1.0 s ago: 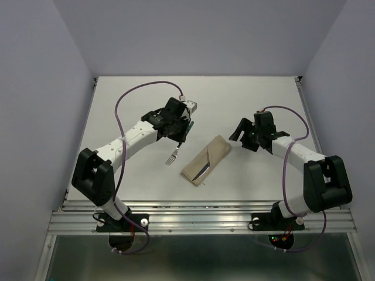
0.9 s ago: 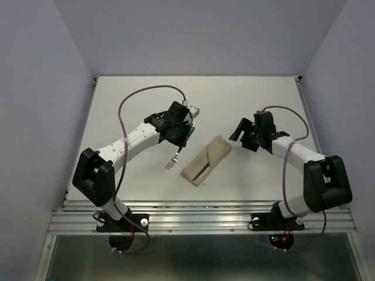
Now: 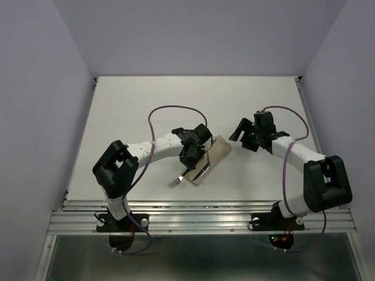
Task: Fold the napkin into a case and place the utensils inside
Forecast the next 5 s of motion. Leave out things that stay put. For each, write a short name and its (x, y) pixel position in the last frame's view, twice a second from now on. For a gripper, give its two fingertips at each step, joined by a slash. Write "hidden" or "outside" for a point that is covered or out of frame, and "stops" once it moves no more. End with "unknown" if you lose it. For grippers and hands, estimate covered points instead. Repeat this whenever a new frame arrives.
fork with teal handle: (186, 172) (191, 172) (196, 167) (199, 163) (200, 162) (201, 163) (201, 163) (202, 162) stops
robot's left gripper: (191, 169)/(192, 169) (196, 167)/(197, 168) (202, 162)/(203, 163) (204, 159)/(205, 160) (204, 156)/(208, 159) (204, 155)/(209, 159) (200, 162)/(205, 165) (202, 163)/(203, 164) (204, 159)/(206, 160) (205, 158)/(207, 160) (202, 156)/(207, 159)

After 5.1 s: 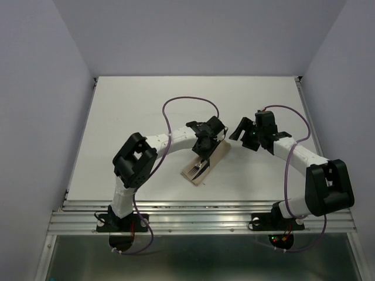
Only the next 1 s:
robot's left gripper: (202, 155)/(206, 159) (191, 147)/(197, 150) (162, 116)/(170, 116)
robot's right gripper: (229, 137)/(241, 144) (234, 137)/(250, 145) (260, 130)/(277, 140)

